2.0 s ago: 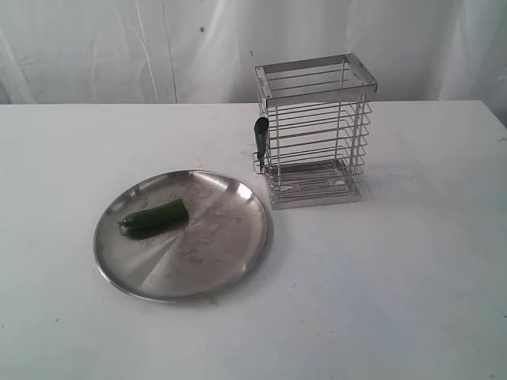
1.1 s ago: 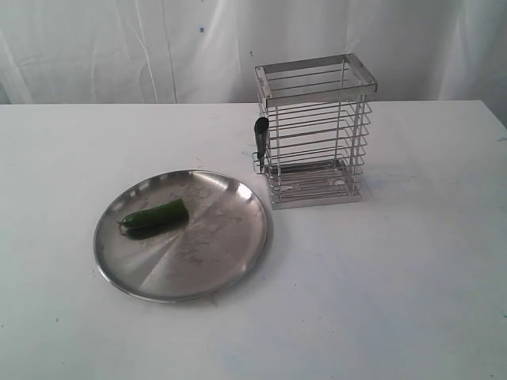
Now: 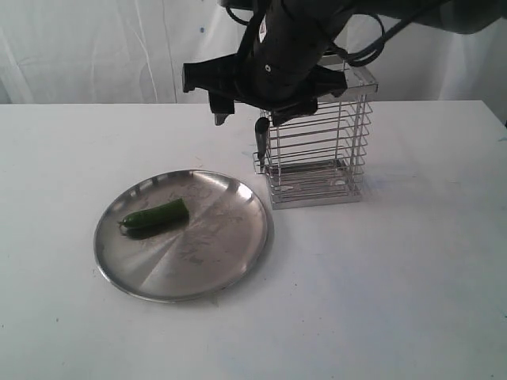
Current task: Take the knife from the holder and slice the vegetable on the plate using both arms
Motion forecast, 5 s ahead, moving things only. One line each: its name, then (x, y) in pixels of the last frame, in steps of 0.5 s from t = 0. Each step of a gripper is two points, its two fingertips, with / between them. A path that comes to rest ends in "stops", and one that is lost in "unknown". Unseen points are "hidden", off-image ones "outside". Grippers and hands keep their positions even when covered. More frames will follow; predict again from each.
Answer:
black knife: (261, 149) (261, 149) (261, 149) (265, 140) (269, 131) (274, 117) (285, 83) (269, 89) (232, 137) (218, 160) (205, 182)
robot's right gripper: (219, 122)/(271, 124) (228, 146)/(272, 145) (245, 141)/(275, 138) (252, 136)/(271, 134) (259, 116)/(275, 113) (273, 98)/(290, 93) (284, 42)/(304, 38) (301, 32)/(323, 27) (243, 128)/(261, 120) (206, 165)/(222, 154) (203, 185)/(217, 175)

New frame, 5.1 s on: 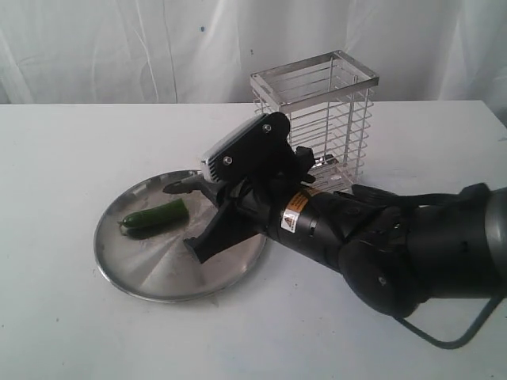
black knife: (202, 187) (201, 199) (191, 214) (184, 228) (181, 230) (179, 237) (178, 238) (177, 238) (176, 239) (174, 241) (173, 244)
round steel plate: (181, 235) (181, 235) (175, 241) (167, 246) (166, 248) (162, 251) (162, 252) (161, 253) (160, 254) (158, 256) (156, 257)
green cucumber piece: (154, 216) (154, 216) (147, 223) (138, 233) (136, 236) (133, 240) (132, 242) (131, 244) (131, 245) stops
robot's left gripper: outside outside outside outside outside outside outside outside outside outside (51, 166)/(62, 164)
robot's right gripper: (202, 189)/(216, 179) (201, 207)/(214, 197) (210, 239)/(222, 228) (217, 265)/(229, 254) (218, 271)/(230, 259) (224, 285)/(235, 272) (223, 283)/(234, 271) (222, 284)/(233, 272) (223, 287)/(234, 275) (221, 290)/(232, 278) (223, 294)/(234, 282)

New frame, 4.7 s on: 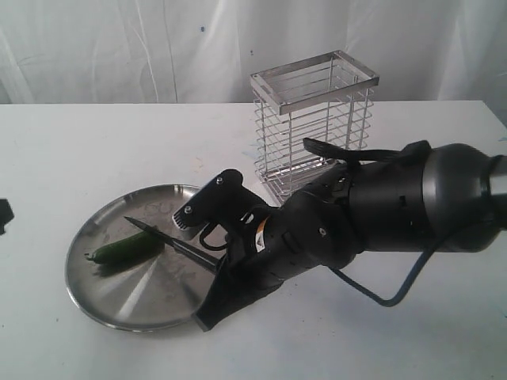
black knife: (173, 243) (173, 245) (169, 232) (168, 235) (168, 243) (166, 246) (164, 251) (164, 255) (162, 255) (160, 256) (153, 258)
robot's left gripper: (2, 216)/(5, 215) (81, 159)/(100, 156) (92, 146)/(111, 142) (92, 146)/(111, 142) (94, 146)/(113, 144) (98, 160)/(117, 158) (101, 167)/(120, 164) (111, 189)/(129, 187) (122, 194)/(125, 194) (129, 198)/(131, 198) (155, 204)/(158, 204)
robot's right gripper: (221, 290)/(232, 278) (218, 296)/(231, 285) (192, 273)/(207, 265) (194, 286)/(211, 278) (184, 311)/(202, 301) (188, 310)/(205, 299) (189, 321)/(206, 311) (187, 328)/(204, 317) (187, 329)/(203, 318) (183, 329)/(200, 318) (176, 330)/(192, 319)

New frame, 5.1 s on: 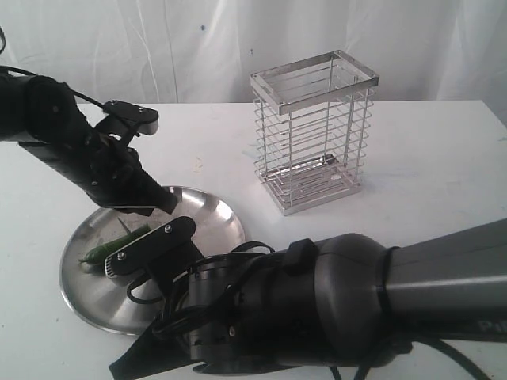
black knife: (152, 258) (161, 254) (161, 254) (161, 254) (160, 255) (159, 256) (159, 256) (160, 261) (151, 259) (143, 257) (140, 260)
round steel plate: (152, 260) (152, 260) (152, 260) (152, 260) (151, 261) (150, 262) (150, 263) (151, 264) (146, 265) stops
green cucumber piece: (118, 247) (118, 247) (118, 246) (118, 245) (117, 248) (116, 249) (116, 249) (117, 253) (110, 256) (103, 260) (105, 259)
robot's left gripper: (152, 208)/(154, 208) (133, 203)/(136, 203) (135, 206)/(138, 206) (139, 216)/(141, 216) (140, 206)/(142, 207) (141, 209)/(144, 209) (141, 228)/(144, 228) (135, 199)/(138, 200) (131, 229)/(134, 229) (147, 245)/(150, 245) (141, 259)/(143, 259)
robot's right gripper: (176, 330)/(192, 319) (192, 321)/(207, 309) (190, 320)/(206, 309) (191, 320)/(207, 309) (191, 320)/(206, 309) (189, 321)/(205, 310) (189, 321)/(205, 310) (191, 333)/(207, 321) (180, 334)/(196, 322) (178, 332)/(194, 320) (182, 336)/(197, 324)

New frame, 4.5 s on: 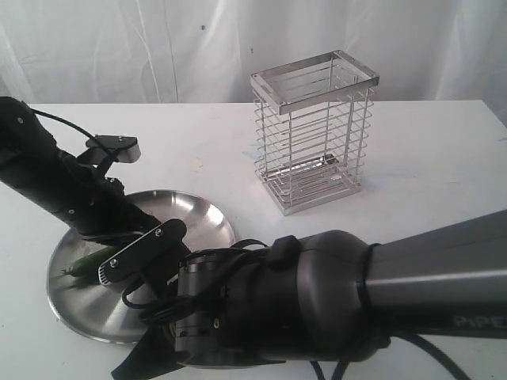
black knife: (143, 257) (140, 260) (136, 263) (133, 269) (131, 269) (133, 264) (131, 263) (135, 262) hidden hidden (139, 260)
robot's left gripper: (147, 245)/(150, 245) (141, 259)/(143, 259) (138, 220)/(140, 220) (113, 264)/(115, 265) (114, 262)/(116, 263) stops
robot's right gripper: (178, 332)/(194, 320) (182, 336)/(197, 324) (183, 337)/(198, 324) (187, 341)/(202, 328) (186, 347)/(201, 335) (197, 353)/(213, 340) (183, 337)/(198, 324) (199, 359)/(214, 344) (183, 347)/(199, 332) (177, 330)/(192, 315) (202, 352)/(216, 337)

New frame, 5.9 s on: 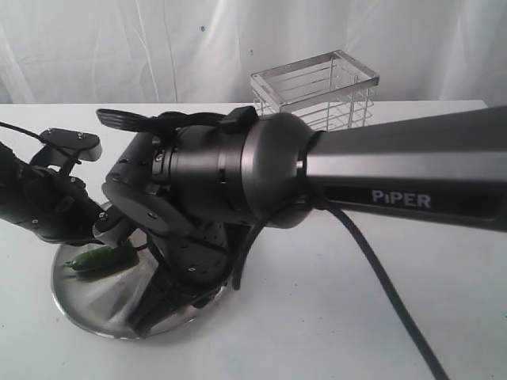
black knife: (131, 241) hidden hidden hidden hidden (132, 261) (134, 261) hidden hidden hidden hidden
robot's left gripper: (110, 236)/(112, 236) (99, 222)/(102, 223) (99, 220)/(102, 220) (100, 220)/(103, 220) (100, 219)/(103, 219) (100, 219)/(103, 219) (100, 219)/(103, 219) (100, 219)/(103, 219) (106, 211)/(109, 211) (124, 226)/(126, 226) (126, 235)/(128, 235)
robot's right gripper: (204, 296)/(218, 282) (179, 313)/(195, 299) (179, 325)/(196, 313) (145, 331)/(164, 320) (152, 348)/(171, 338) (143, 355)/(162, 346) (148, 353)/(168, 343) (151, 357)/(169, 347) (151, 358)/(170, 348) (149, 358)/(168, 348) (147, 356)/(165, 346)

